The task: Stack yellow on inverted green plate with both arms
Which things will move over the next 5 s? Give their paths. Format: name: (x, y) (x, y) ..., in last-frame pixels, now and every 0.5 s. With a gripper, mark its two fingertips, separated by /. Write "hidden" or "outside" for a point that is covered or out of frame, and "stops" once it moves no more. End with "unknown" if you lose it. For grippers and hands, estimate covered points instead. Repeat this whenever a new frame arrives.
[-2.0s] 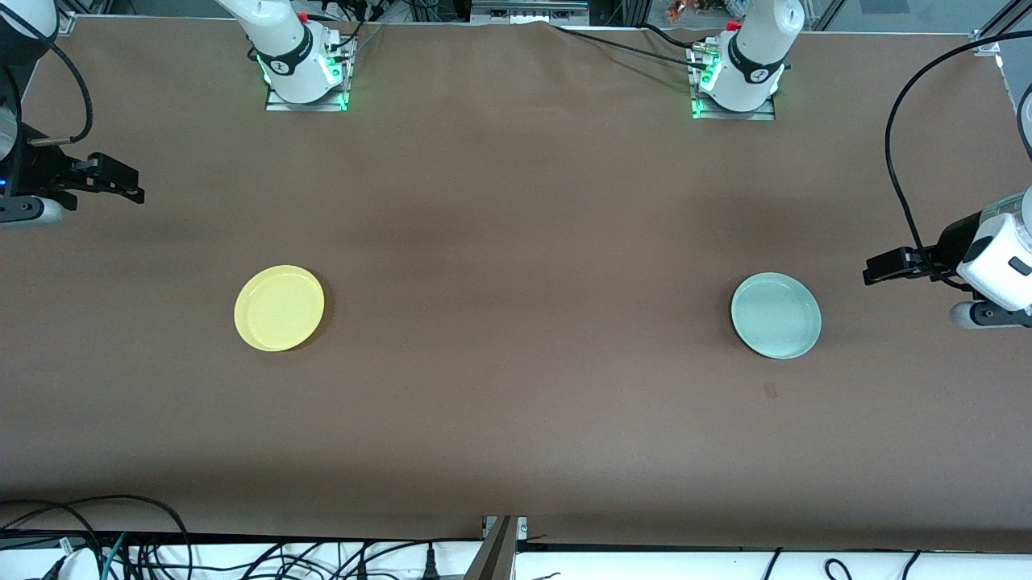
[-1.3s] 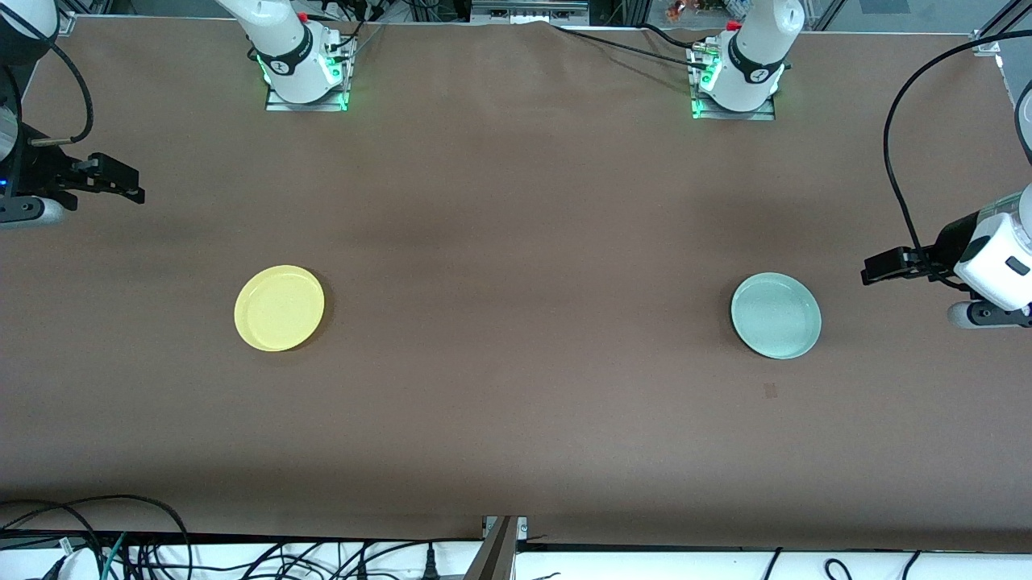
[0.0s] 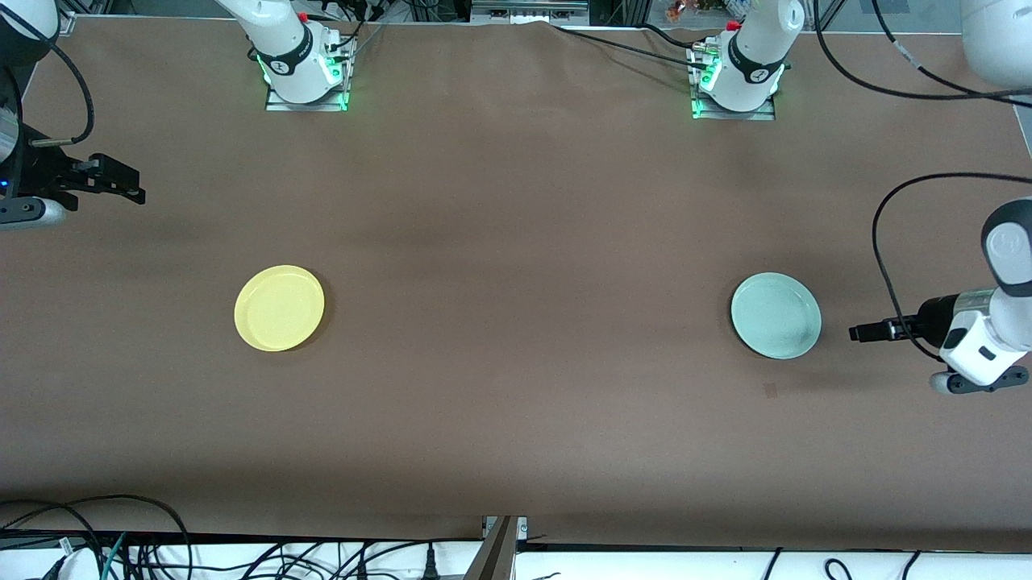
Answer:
pale green plate: (776, 316) (776, 316) (776, 316) (776, 316) (776, 316) (776, 316) (774, 322) (776, 336) (743, 353) (691, 366) (646, 383)
robot's left gripper: (852, 333)/(897, 327) (830, 349)/(870, 346) (816, 342)/(853, 340) (803, 334)/(837, 335) (803, 327)/(838, 331) (801, 324)/(827, 328) (811, 325)/(811, 325) (822, 344)/(823, 345) (791, 370)/(793, 371) (740, 381)/(742, 382) (678, 394)/(679, 395)

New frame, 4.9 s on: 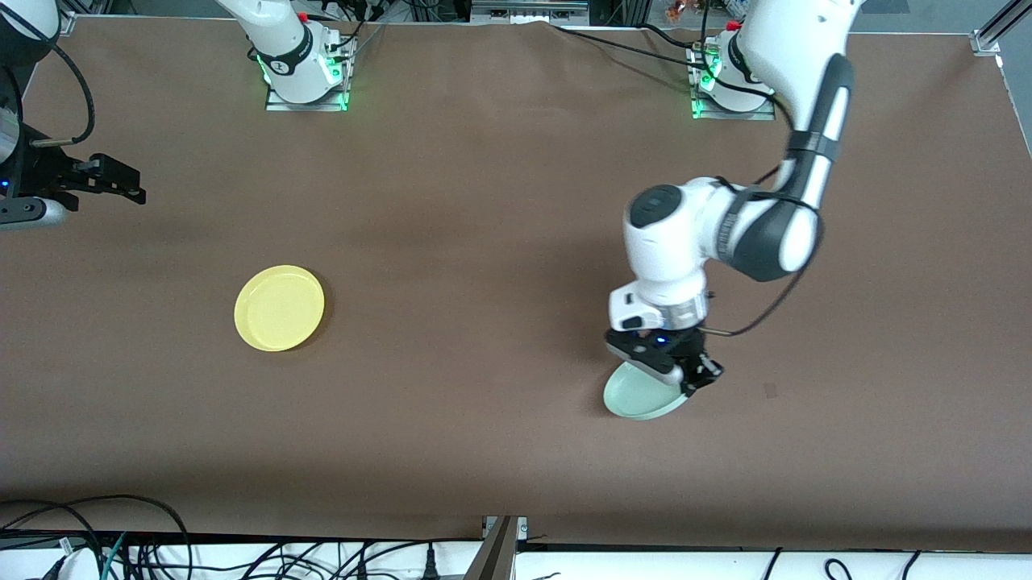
pale green plate: (650, 382) (624, 391) (605, 371) (589, 354) (578, 344) (563, 331) (558, 337) stops
robot's left gripper: (688, 392)/(689, 392) (646, 396)/(647, 397) (619, 372)/(620, 372) (594, 346)/(594, 346) (578, 331)/(578, 331) (547, 301)/(550, 301) (512, 271)/(529, 272) (521, 284)/(558, 284) (623, 319)/(683, 321) (773, 332)/(834, 333) (883, 304)/(946, 306)
robot's right gripper: (78, 204)/(140, 198) (78, 204)/(140, 198) (78, 204)/(140, 198) (78, 204)/(140, 198) (78, 204)/(140, 198) (78, 204)/(140, 198) (79, 204)/(140, 198) (79, 204)/(141, 198) (94, 218)/(151, 213) (138, 293)/(186, 293) (194, 311)/(228, 314)

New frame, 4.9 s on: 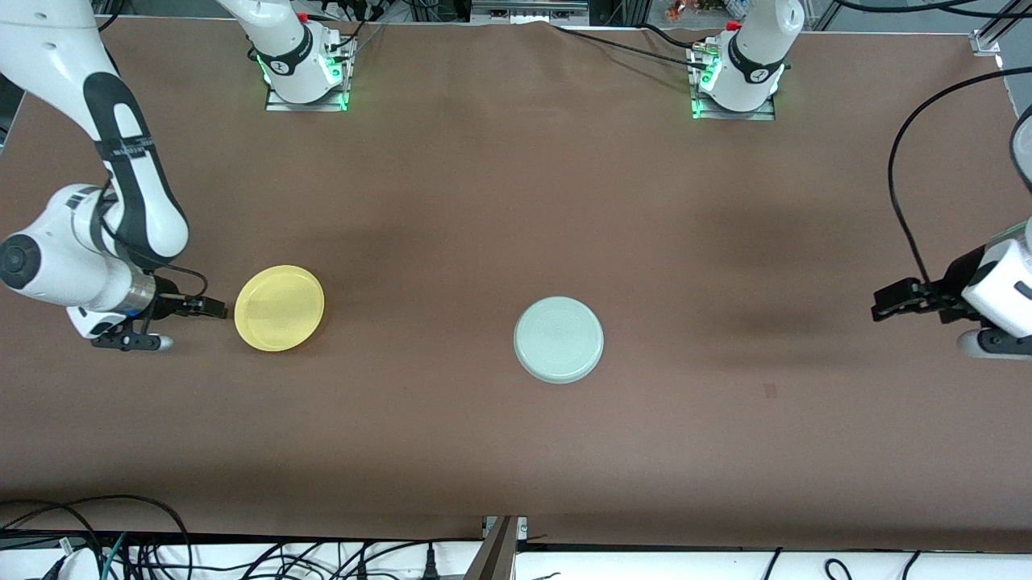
yellow plate: (279, 308) (282, 307) (285, 306) (319, 302) (434, 297) (528, 304) (550, 334) (556, 338) stops
robot's left gripper: (877, 312)/(940, 314) (881, 278)/(942, 279) (873, 274)/(933, 276) stops
robot's right gripper: (187, 311)/(223, 313) (225, 306)/(239, 308) (237, 306)/(238, 306) (267, 299)/(268, 299) (381, 291)/(382, 291) (488, 290)/(489, 290) (509, 318)/(509, 318) (520, 317)/(520, 318) (504, 319)/(528, 329) (413, 297)/(457, 306) (249, 281)/(304, 279)

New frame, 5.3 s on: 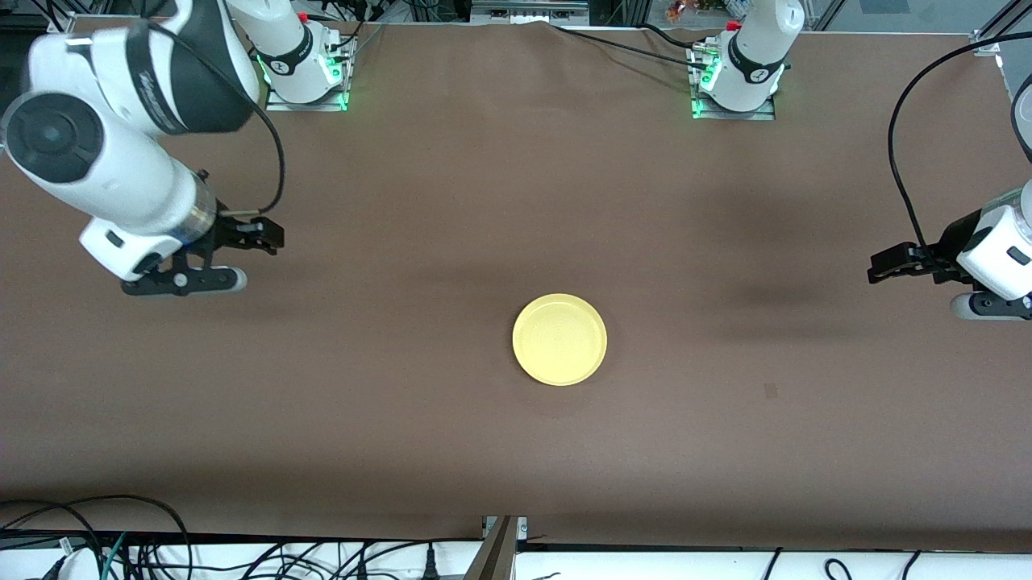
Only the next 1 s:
robot's right gripper: (207, 251)/(269, 249) (125, 223)/(193, 222) (90, 216)/(153, 217)

